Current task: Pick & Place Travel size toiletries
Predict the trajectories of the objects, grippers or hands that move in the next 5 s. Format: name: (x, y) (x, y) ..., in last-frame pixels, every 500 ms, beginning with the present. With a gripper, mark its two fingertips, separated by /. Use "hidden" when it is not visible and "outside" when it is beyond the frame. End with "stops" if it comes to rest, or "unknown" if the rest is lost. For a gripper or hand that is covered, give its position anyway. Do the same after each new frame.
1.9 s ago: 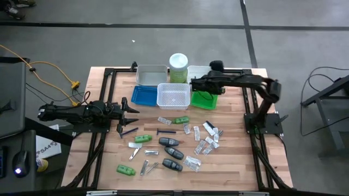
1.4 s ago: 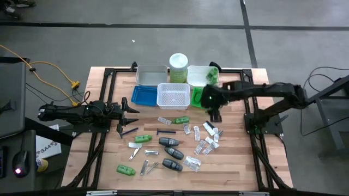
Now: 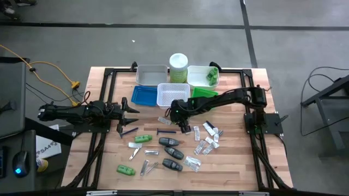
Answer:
small green bottle: hidden hidden hidden hidden hidden hidden (201, 99) (204, 88) (207, 76) stops
robot's right gripper: (176, 124)/(175, 118) (175, 124)/(174, 118) (178, 129)/(177, 124) (179, 129)/(178, 124) (180, 128)/(179, 125) (179, 120)/(178, 117) (195, 93)/(196, 90) (202, 72)/(204, 71) (203, 67)/(205, 66) (205, 67)/(207, 66) (204, 70)/(207, 69)

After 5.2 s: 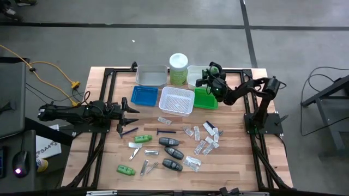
robot's left gripper: (140, 113)/(139, 120) (140, 113)/(139, 120) (140, 113)/(139, 120) (140, 113)/(139, 120) (140, 113)/(139, 120) (140, 113)/(139, 120) (140, 113)/(139, 120) (140, 112)/(139, 119) (139, 109)/(140, 114) (130, 136)/(131, 140) (121, 162)/(121, 166)
robot's right gripper: (203, 70)/(206, 70) (206, 71)/(209, 71) (204, 72)/(208, 71) (199, 76)/(204, 74) (187, 98)/(190, 92) (182, 112)/(183, 106) (188, 114)/(189, 108) (197, 110)/(197, 103) (197, 106)/(198, 99) (197, 106)/(198, 99) (198, 116)/(198, 109)

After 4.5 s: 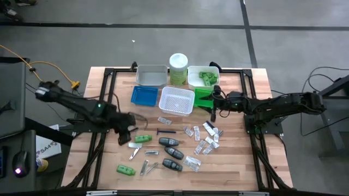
small green bottle: (126, 170) (126, 170) (126, 170) (126, 170) (126, 170) (126, 170) (126, 170) (126, 170) (131, 158) (137, 144) (160, 112)
robot's left gripper: (130, 136)/(131, 140) (121, 162)/(121, 166) (119, 169)/(118, 175) (120, 168)/(120, 174) (118, 163)/(117, 172) (123, 167)/(120, 176) (124, 165)/(123, 174) (124, 164)/(124, 171) (127, 164)/(127, 169) (142, 142)/(143, 146) (160, 109)/(162, 113)
robot's right gripper: (197, 106)/(198, 99) (198, 116)/(198, 109) (198, 118)/(198, 111) (198, 117)/(198, 110) (198, 117)/(198, 110) (198, 116)/(198, 109) (198, 116)/(198, 109) (198, 116)/(198, 109) (198, 116)/(198, 109) (198, 114)/(199, 107) (195, 112)/(196, 105)

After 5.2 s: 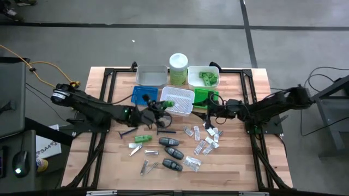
small green bottle: (166, 105) (174, 99) (177, 99) (177, 98) (190, 90) (205, 81) (209, 80) (209, 81) stops
robot's left gripper: (165, 101)/(167, 105) (173, 96)/(175, 99) (175, 95)/(177, 99) (176, 96)/(178, 99) (171, 92)/(176, 99) (158, 94)/(163, 100) (151, 101)/(157, 107) (150, 104)/(156, 110) stops
robot's right gripper: (191, 111)/(191, 104) (179, 107)/(183, 97) (175, 101)/(179, 92) (176, 98)/(177, 95) (184, 88)/(186, 86) (203, 77)/(205, 75) (207, 79)/(208, 78) (207, 82)/(209, 80) (209, 83)/(212, 80) (210, 80)/(216, 75) (212, 82)/(217, 76)

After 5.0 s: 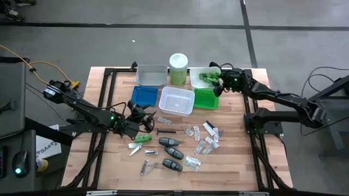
robot's left gripper: (151, 105)/(156, 111) (151, 105)/(156, 111) (151, 105)/(156, 111) (153, 107)/(157, 114) (155, 107)/(159, 113) (145, 108)/(149, 114) (147, 125)/(148, 132) (149, 130)/(149, 138) (153, 132)/(153, 141) (152, 133)/(152, 142) (148, 130)/(150, 139)
robot's right gripper: (212, 82)/(217, 76) (211, 84)/(216, 78) (210, 85)/(215, 79) (211, 89)/(215, 83) (206, 93)/(208, 87) (203, 106)/(203, 99) (202, 113)/(201, 104) stops

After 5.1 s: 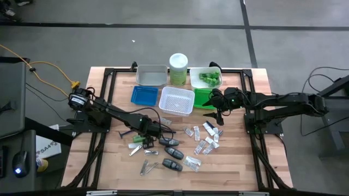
small green bottle: (142, 139) (141, 139) (141, 138) (141, 138) hidden hidden hidden (186, 103) (186, 100) (187, 99) (193, 94)
robot's left gripper: (149, 130)/(151, 139) (149, 132)/(151, 141) (148, 134)/(149, 139) (148, 136)/(148, 139) (156, 128)/(157, 131) (179, 119)/(179, 123) (191, 114)/(191, 118) (191, 98)/(192, 102) (190, 95)/(191, 99) stops
robot's right gripper: (203, 114)/(202, 106) (203, 115)/(202, 106) (203, 115)/(203, 106) (203, 115)/(203, 106) (204, 115)/(203, 107) (202, 116)/(201, 107) (194, 120)/(193, 112) (190, 107)/(193, 99) (180, 105)/(185, 97) (180, 100)/(185, 93) (183, 96)/(185, 94)

